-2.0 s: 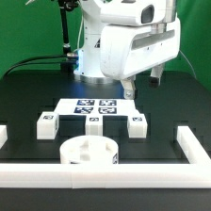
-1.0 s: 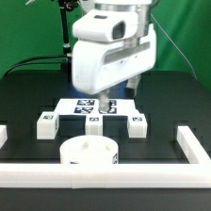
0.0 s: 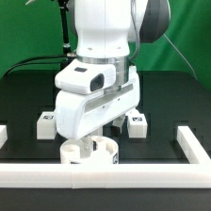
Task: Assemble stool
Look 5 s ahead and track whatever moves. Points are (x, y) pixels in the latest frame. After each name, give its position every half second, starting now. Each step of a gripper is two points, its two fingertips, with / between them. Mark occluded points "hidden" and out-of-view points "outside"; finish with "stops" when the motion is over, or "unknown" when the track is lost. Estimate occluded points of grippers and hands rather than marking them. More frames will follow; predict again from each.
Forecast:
round white stool seat: (89, 153) (92, 151) (102, 151) (123, 152) (142, 153) (156, 155) (163, 154) stops
gripper: (91, 150)/(112, 137) (97, 146)/(108, 139) (97, 146)/(107, 140) (126, 149)/(134, 142) (140, 149)/(147, 142) (149, 151)/(155, 144) (167, 152)/(174, 145) (162, 156)/(175, 142) (162, 157)/(175, 142) (155, 137)/(171, 124) (153, 133)/(180, 123)

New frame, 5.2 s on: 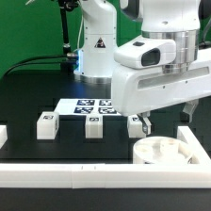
gripper: (152, 132)/(181, 123) (139, 134)/(171, 129) (127, 130)/(157, 124) (124, 122)/(155, 116) (124, 124)/(155, 117) (121, 118)/(153, 118) (121, 120)/(153, 120) (121, 126)/(152, 126) (126, 127)/(157, 126) (133, 127)/(149, 126) (133, 124)/(149, 123)

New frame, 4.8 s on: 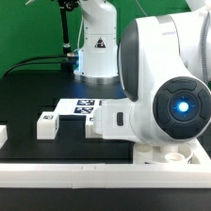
white stool leg with tags: hidden (147, 102) (152, 97) (160, 88) (177, 96) (181, 103) (180, 119) (179, 127) (178, 131) (177, 132) (177, 134)
gripper: (133, 127)/(149, 126) (135, 102)/(153, 100) (142, 103)/(160, 101) (150, 75)/(171, 73) (164, 87)/(185, 84) (168, 88)/(189, 86) (167, 103)/(188, 101) (166, 113)/(186, 111) (167, 119)/(187, 117) (168, 119)/(188, 117) (159, 120)/(196, 116)

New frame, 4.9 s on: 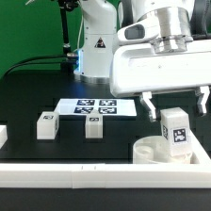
white stool leg with tags: (177, 134) (177, 134) (177, 134) (178, 134) (178, 134) (178, 134) (180, 134) (184, 134) (186, 135) (189, 135) (190, 135)
gripper: (161, 120)/(194, 116) (158, 120)/(197, 116) (157, 121)/(196, 117) (160, 124)/(200, 119) (164, 123)/(202, 117) (160, 127)/(200, 123) (170, 127)/(191, 126) (175, 126)/(195, 129) (184, 125)/(196, 132) (189, 124)/(192, 132) (194, 124)/(192, 134)

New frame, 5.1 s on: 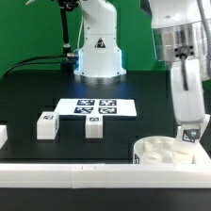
white stool leg with tags: (191, 135) (191, 135) (191, 135) (191, 135) (191, 135) (191, 135) (190, 135) (187, 136) (184, 137) (182, 137) (181, 135)
gripper: (194, 123)/(193, 136) (185, 109)/outside (176, 113)/outside (175, 119)/outside (177, 122)/(206, 111) (180, 134)/(194, 118) (179, 130)/(191, 122) (173, 130)/(192, 126) (174, 128)/(195, 130) (177, 128)/(197, 132) (187, 128)/(196, 134)

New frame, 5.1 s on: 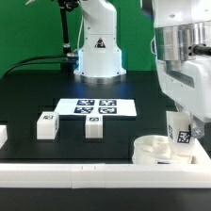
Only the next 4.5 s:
white stool leg with tags: (181, 135) (179, 137) (177, 138) (177, 138) (177, 138) (177, 138) (177, 138) (176, 138) (173, 138) (173, 138)
gripper: (188, 128)/(196, 135) (183, 121)/(208, 130) (168, 115)/(209, 116) (166, 114)/(207, 109) (165, 116)/(196, 107) (179, 133)/(185, 118) (180, 138)/(176, 122) (178, 137)/(170, 123) (171, 133)/(174, 125) (164, 130)/(178, 126)

